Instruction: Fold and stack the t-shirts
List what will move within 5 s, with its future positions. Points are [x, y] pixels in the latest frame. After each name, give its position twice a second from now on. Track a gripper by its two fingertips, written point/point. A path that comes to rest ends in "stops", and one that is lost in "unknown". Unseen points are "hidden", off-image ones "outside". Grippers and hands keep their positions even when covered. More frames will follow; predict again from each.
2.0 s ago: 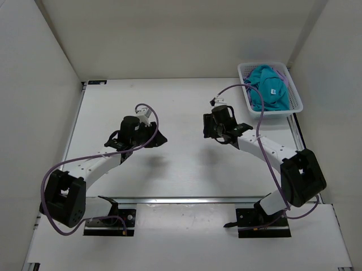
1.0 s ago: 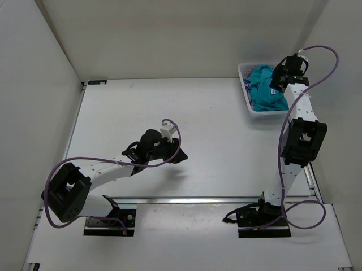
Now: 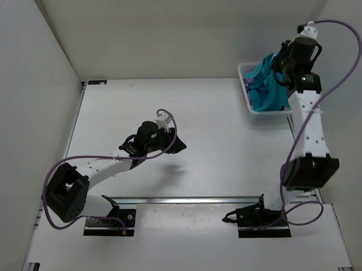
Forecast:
teal t-shirt: [268, 85] [218, 109] [188, 126] [192, 130] [197, 134] [201, 133] [194, 129] [179, 129] [172, 87] [165, 122] [170, 135]
robot's left gripper: [181, 144]/[186, 146] [161, 132]/[167, 131] [155, 153]/[163, 152] [145, 164]/[156, 164] [158, 161]/[159, 161] [160, 151]/[161, 151] [146, 110]/[147, 110] [134, 98]/[135, 97] [123, 65]/[124, 64] [125, 68]/[126, 68] [136, 95]/[143, 91]
robot's right gripper: [274, 59]/[274, 59] [219, 30]/[219, 30] [231, 91]/[231, 91] [224, 118]/[228, 120] [228, 150]/[233, 153] [223, 145]/[223, 145] [242, 102]/[242, 102] [241, 90]/[241, 90] [226, 65]/[226, 65] [238, 96]/[238, 96] [227, 111]/[227, 111]

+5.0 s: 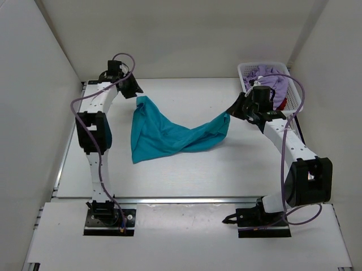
robot's left gripper: [136, 95]/[143, 91] [133, 160]/[138, 158] [131, 167]/[136, 162] [132, 161]/[135, 157] [131, 151]/[131, 151] [115, 129]/[115, 129] [128, 125]/[128, 125] [130, 123]/[130, 123] [120, 106]/[120, 106] [126, 123]/[126, 123] [132, 127]/[132, 127]
robot's right gripper: [227, 111]/[227, 111] [227, 116]/[227, 116] [221, 117]/[221, 117] [219, 118]/[219, 118] [219, 123]/[219, 123] [217, 167]/[222, 167] [215, 167]/[220, 167] [205, 152]/[205, 152] [222, 161]/[222, 161] [222, 127]/[224, 128] [227, 153]/[231, 155]

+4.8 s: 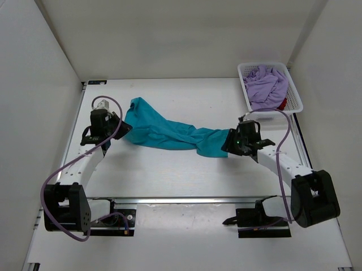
teal t-shirt: [171, 133] [172, 132] [172, 132] [174, 126] [176, 116] [179, 107] [177, 85] [178, 102] [179, 133] [179, 130] [180, 127]
robot's left gripper: [130, 126]/[130, 126] [133, 129]/[133, 129] [135, 129]/[135, 129] [104, 76]/[104, 76] [91, 61]/[91, 61] [114, 81]/[114, 81] [90, 49]/[90, 49] [109, 128]/[109, 128] [115, 150]/[115, 150] [117, 145]/[117, 145] [116, 143]/[118, 141]
robot's right gripper: [222, 148]/[227, 149] [224, 154]/[228, 155] [226, 154]/[226, 154] [250, 82]/[250, 82] [268, 43]/[268, 43] [237, 57]/[237, 57] [263, 21]/[263, 21] [238, 140]/[238, 140] [234, 158]/[234, 158] [232, 140]/[232, 140] [229, 128]/[229, 128]

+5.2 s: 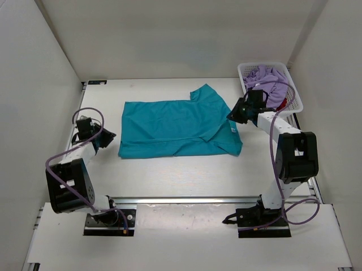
robot's left gripper: [112, 138]/[115, 134] [144, 145]/[146, 142] [143, 151]/[145, 148] [138, 152]/[140, 150] [137, 152]/[139, 150] [151, 146]/[154, 144] [163, 150]/[166, 149] [162, 153]/[165, 151] [158, 153]/[161, 152] [168, 149]/[172, 148] [152, 154]/[155, 153]
robot's right gripper: [227, 117]/[229, 118] [235, 145]/[237, 147] [234, 152]/[237, 153] [237, 149]/[237, 149] [239, 142]/[240, 142] [235, 134]/[235, 134] [207, 135]/[211, 136] [207, 135]/[210, 136] [201, 122]/[201, 122] [207, 131]/[207, 131] [215, 148]/[215, 148]

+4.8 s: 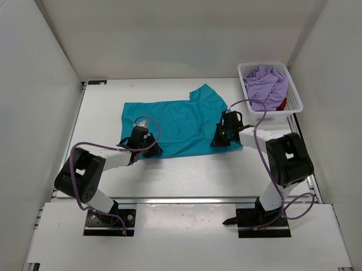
teal t-shirt: [180, 126] [182, 135] [180, 141] stops
robot's left gripper: [159, 151]/[162, 150] [154, 163]/[157, 162] [145, 137]/[149, 135] [120, 112]/[124, 109] [122, 115]/[127, 112] [122, 117]/[128, 114] [126, 114]/[126, 114] [125, 116]/[125, 116] [125, 112]/[125, 112] [125, 114]/[125, 114] [125, 116]/[125, 116]
robot's right gripper: [211, 144]/[211, 144] [215, 159]/[215, 159] [209, 139]/[211, 139] [195, 132]/[195, 132] [196, 136]/[196, 136] [193, 137]/[194, 137] [200, 128]/[201, 128] [212, 100]/[215, 101] [207, 97]/[212, 98] [208, 98]/[208, 98] [208, 96]/[208, 96]

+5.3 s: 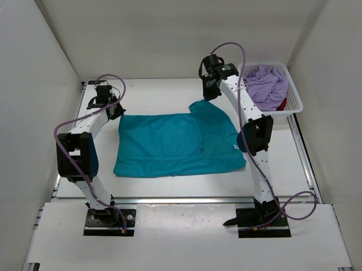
teal t-shirt: [180, 143] [179, 149] [179, 152] [179, 154] [179, 155] [179, 155] [180, 159] [181, 165] [177, 158] [177, 154] [177, 154]
robot's left gripper: [122, 113]/[122, 113] [120, 121]/[120, 121] [117, 121]/[117, 121] [114, 138]/[116, 136] [126, 126]/[130, 123] [141, 136]/[145, 134] [140, 134]/[144, 132] [140, 138]/[144, 135] [134, 144]/[137, 141] [133, 126]/[136, 123] [161, 145]/[165, 143]
robot's right gripper: [207, 100]/[207, 100] [224, 122]/[224, 122] [231, 132]/[231, 132] [233, 153]/[233, 153] [229, 149]/[234, 151] [208, 138]/[208, 138] [206, 163]/[206, 163] [215, 156]/[216, 156] [213, 144]/[213, 144] [211, 125]/[213, 125] [202, 147]/[202, 147]

